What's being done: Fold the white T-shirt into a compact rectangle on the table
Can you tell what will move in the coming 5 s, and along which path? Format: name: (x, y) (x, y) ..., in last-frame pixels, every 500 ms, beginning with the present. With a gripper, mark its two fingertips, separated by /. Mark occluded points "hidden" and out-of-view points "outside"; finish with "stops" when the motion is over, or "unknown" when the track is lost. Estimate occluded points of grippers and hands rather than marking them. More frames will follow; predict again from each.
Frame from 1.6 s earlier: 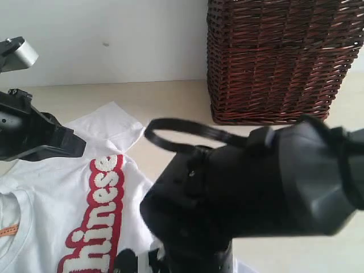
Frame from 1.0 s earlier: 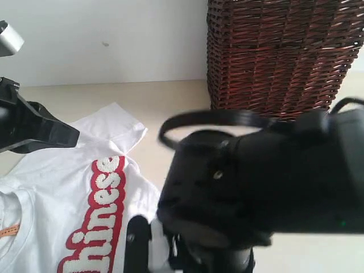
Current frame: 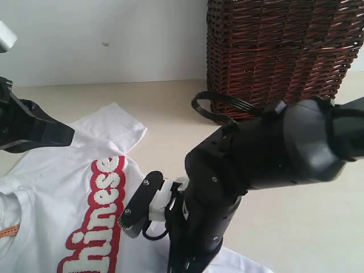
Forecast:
white T-shirt with red lettering: (85, 210) (105, 210) (125, 210) (88, 212) (88, 211) (86, 206) (86, 196) (85, 186) (98, 187) (122, 197) (150, 174)
robot's left gripper: (70, 138)/(70, 138) (70, 140)/(70, 140) (71, 140)/(71, 140) (60, 204)/(60, 204) outside (18, 234)/(19, 234) (51, 125)/(52, 125) (53, 96)/(53, 96) (60, 91)/(60, 91) (62, 91)/(62, 91) (62, 98)/(63, 98)
robot's right gripper: (185, 261)/(186, 261) (204, 257)/(204, 257) (223, 232)/(223, 232) outside (195, 205)/(207, 186) (209, 172)/(224, 155) (199, 195)/(213, 180) (138, 215)/(155, 199) (155, 208)/(155, 207) (168, 154)/(169, 153) (242, 102)/(244, 101)

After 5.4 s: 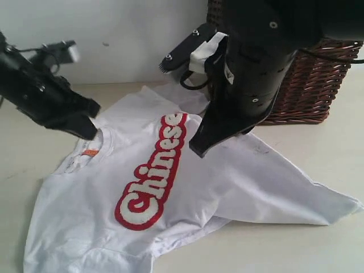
white T-shirt with red lettering: (162, 177) (177, 176) (187, 177) (185, 181) (182, 182) (178, 183) (163, 185) (155, 187) (144, 195) (141, 195) (127, 193)
robot's left gripper: (93, 137)/(94, 137) (108, 256)/(108, 256) outside outside (60, 207)/(61, 207) outside outside (98, 230)/(98, 230) (65, 148)/(65, 148) (124, 129)/(125, 129) (47, 159)/(48, 159)
robot's right gripper: (230, 131)/(231, 130) (262, 103)/(263, 102) (275, 100)/(276, 99) (292, 85)/(293, 84) (285, 92)/(287, 91) (284, 94)/(285, 93) (302, 72)/(304, 71) (302, 73)/(303, 72) (297, 150)/(318, 134) (296, 213)/(315, 199) (291, 204)/(310, 190)

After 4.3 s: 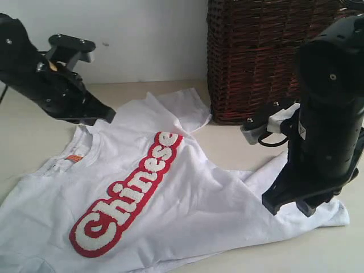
white T-shirt with red lettering: (147, 196) (133, 194) (119, 191) (107, 188) (104, 182) (99, 175) (98, 173) (98, 173) (98, 174) (103, 176) (118, 189)
robot's left gripper: (94, 122)/(94, 122) (91, 145)/(92, 145) (57, 127)/(57, 127) (185, 147)/(197, 161) (186, 166)/(188, 168) (115, 99)/(116, 99) (99, 109)/(112, 108) (49, 125)/(67, 127) (55, 141)/(67, 142) stops
robot's right gripper: (300, 213)/(319, 199) (296, 214)/(315, 200) (284, 198)/(303, 185) (306, 193)/(323, 185) (305, 184)/(310, 181) (277, 177)/(282, 174) (227, 155)/(228, 154) (243, 165)/(244, 165) (236, 156)/(236, 156) (241, 176)/(241, 176) (283, 227)/(283, 227)

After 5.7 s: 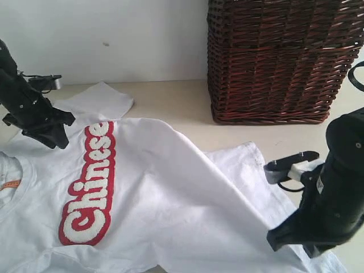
white T-shirt with red lettering: (130, 196) (130, 196) (130, 196) (130, 197) (130, 198) (131, 199) (134, 201) (135, 202) (133, 203) stops
robot's left gripper: (55, 145)/(66, 146) (63, 201)/(63, 201) outside outside outside (6, 265)/(6, 265) outside outside (16, 177)/(17, 177) (39, 159)/(39, 159) (41, 158)/(41, 158)
robot's right gripper: (309, 257)/(310, 257) (280, 224)/(280, 224) (277, 221)/(277, 220) (277, 220)/(277, 220) (277, 220)/(277, 220) (277, 228)/(277, 228) (277, 229)/(277, 229) (279, 234)/(279, 234) (291, 256)/(291, 256) (286, 241)/(286, 241) (241, 155)/(267, 153)

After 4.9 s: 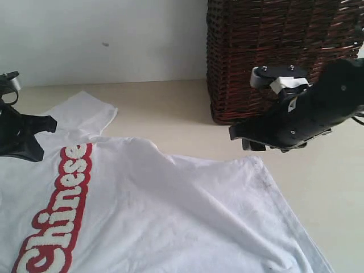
white T-shirt with red lettering: (131, 204) (132, 204) (133, 205) (135, 206) (135, 206) (135, 206) (136, 205) (171, 192) (166, 197) stops
robot's left gripper: (41, 158)/(41, 157) (42, 157)/(43, 157) (42, 157)/(43, 157) (42, 158)/(43, 157) (42, 157)/(43, 157) (42, 158)/(43, 157) (42, 157)/(43, 157) (45, 168)/(46, 168) (46, 168)/(46, 168) (50, 166)/(50, 165) (51, 163)/(51, 163)
robot's right gripper: (242, 148)/(269, 146) (255, 163)/(256, 163) (227, 220)/(228, 219) (243, 245)/(247, 238) (230, 223)/(245, 199) (231, 209)/(248, 190) (247, 197)/(248, 195) (278, 91)/(279, 90) (266, 156)/(283, 142) (286, 257)/(286, 257) outside

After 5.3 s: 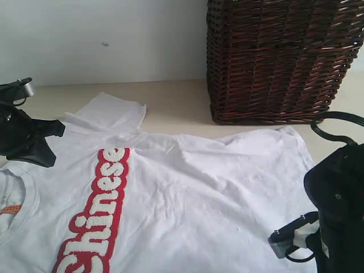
white T-shirt with red lettering: (168, 199) (168, 199) (169, 199) (172, 200) (173, 201) (174, 200) stops
robot's left gripper: (52, 163)/(53, 163) (57, 165)/(57, 165) (64, 166)/(64, 166) (61, 167)/(61, 167) (68, 141)/(68, 141) (92, 120)/(92, 120) (84, 129)/(85, 129) (75, 123)/(76, 123) (72, 104)/(72, 104) (37, 204)/(37, 204) (51, 193)/(51, 193)
robot's right gripper: outside (289, 210)/(289, 210) (292, 248)/(293, 248) (338, 236)/(339, 236) (289, 159)/(290, 159) (285, 157)/(285, 157) (306, 154)/(306, 154) (307, 134)/(307, 134) (290, 110)/(290, 110) (285, 128)/(285, 128) (280, 137)/(281, 137)

